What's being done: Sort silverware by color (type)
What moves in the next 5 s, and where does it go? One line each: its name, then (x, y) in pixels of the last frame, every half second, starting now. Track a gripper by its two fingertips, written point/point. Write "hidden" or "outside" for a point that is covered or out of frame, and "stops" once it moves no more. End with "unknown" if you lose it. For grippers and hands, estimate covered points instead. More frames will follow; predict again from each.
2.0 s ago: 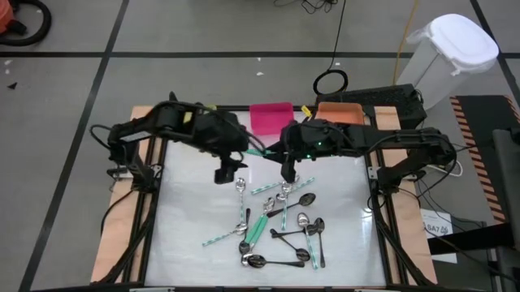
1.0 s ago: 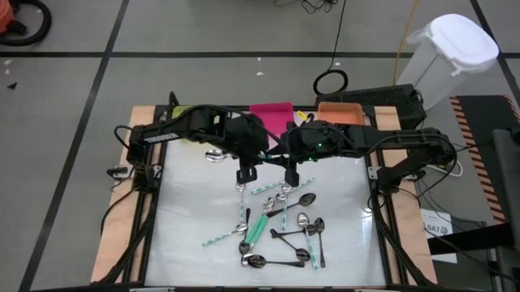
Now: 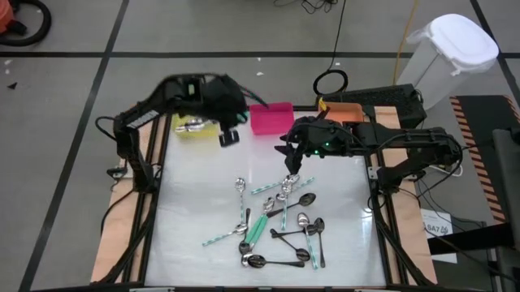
green-handled spoon: (216, 122) (212, 111) (209, 100) (205, 103) (201, 111) (197, 115) (193, 115) (192, 115) (193, 115) (194, 119) (194, 124)
robot's left gripper: (240, 116)/(241, 121) (225, 83)/(227, 87) (224, 91)/(226, 94) (221, 102)/(222, 105) (214, 115)/(214, 119) (215, 120)/(214, 123) (202, 124)/(201, 127) (209, 122)/(207, 125) (206, 123)/(205, 126) (208, 123)/(206, 127) (208, 127)/(206, 131)
robot's right gripper: (276, 147)/(280, 139) (282, 149)/(286, 140) (301, 135)/(306, 125) (309, 116)/(316, 109) (308, 113)/(314, 107) (308, 115)/(314, 108) (307, 122)/(314, 115) stops

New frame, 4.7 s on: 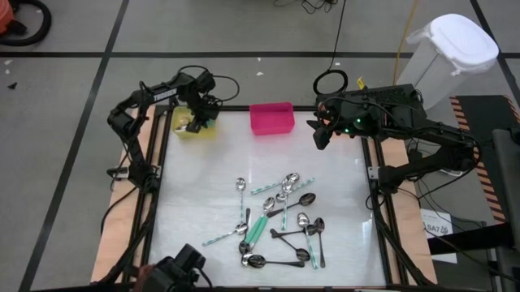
robot's left gripper: (209, 125)/(206, 129) (205, 129)/(203, 133) (209, 119)/(207, 125) (215, 100)/(214, 111) (209, 108)/(210, 112) (203, 129)/(203, 129) stops

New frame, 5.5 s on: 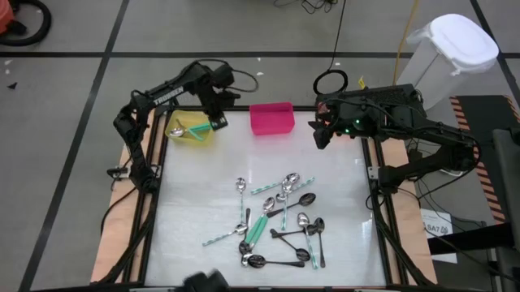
robot's left gripper: (220, 125)/(220, 125) (237, 167)/(237, 168) (244, 191)/(248, 196) (250, 206)/(256, 210) (251, 221)/(256, 225) (251, 216)/(261, 225) (247, 223)/(255, 232) stops
robot's right gripper: (309, 123)/(316, 117) (322, 137)/(329, 131) (333, 152)/(338, 144) (333, 163)/(337, 154) (328, 180)/(332, 172) (319, 183)/(325, 177) (311, 180)/(317, 174) stops

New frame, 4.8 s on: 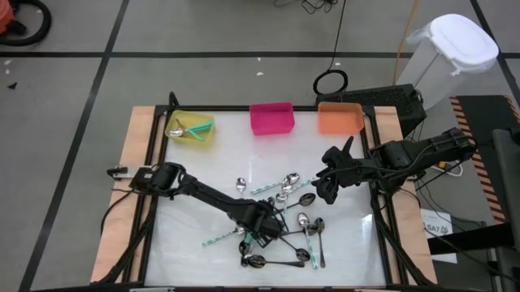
green-handled spoon: (260, 221) (261, 221) (262, 221) (264, 210) (270, 196) (273, 179) (269, 151) (274, 123) (283, 120) stops
robot's left gripper: (250, 221)/(256, 228) (251, 222)/(257, 230) (253, 224)/(256, 227) (256, 214)/(258, 217) (264, 194)/(266, 197) (266, 186)/(269, 189) (267, 158)/(270, 160) (278, 135)/(281, 136) (284, 132)/(287, 133) (284, 132)/(287, 133) (283, 137)/(288, 141)
robot's right gripper: (312, 182)/(316, 175) (312, 182)/(317, 175) (312, 182)/(316, 175) (312, 182)/(316, 175) (316, 175)/(321, 168) (320, 161)/(325, 155) (308, 160)/(313, 153) (286, 155)/(289, 147) (279, 151)/(283, 145) (279, 146)/(281, 143) (280, 145)/(281, 143)

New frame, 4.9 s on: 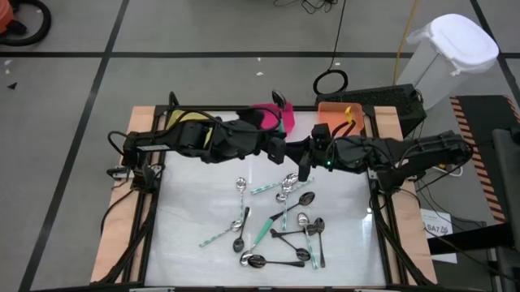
green-handled spoon: (280, 122) (290, 114) (284, 118) (281, 116) (282, 113) (282, 110) (283, 107) (282, 106) (275, 107) (254, 108) (229, 109)
robot's left gripper: (283, 134)/(287, 136) (263, 140)/(270, 148) (250, 129)/(252, 143) (263, 130)/(267, 140) (279, 130)/(284, 138) (284, 132)/(288, 139) (284, 129)/(288, 135) (285, 120)/(290, 127) (285, 125)/(286, 127) (248, 111)/(250, 113) (225, 115)/(227, 117)
robot's right gripper: (280, 145)/(281, 143) (285, 139)/(286, 138) (282, 147)/(282, 145) (282, 146)/(281, 144) (282, 144)/(281, 142) (281, 138)/(280, 137) (280, 135)/(280, 133) (280, 134)/(279, 132) (280, 132)/(279, 128) (288, 128)/(287, 123) (296, 120)/(295, 114)

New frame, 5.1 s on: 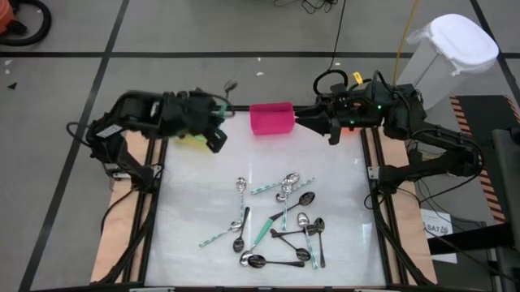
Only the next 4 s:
green-handled spoon: (223, 109) (219, 130) (202, 122) (188, 114) (185, 124) stops
robot's left gripper: (222, 119)/(223, 121) (225, 146)/(227, 147) (211, 130)/(212, 130) (200, 120)/(201, 119) (194, 128)/(195, 126) (193, 134)/(194, 132) (194, 136)/(195, 133) (195, 137)/(197, 132) (196, 134)/(199, 128)

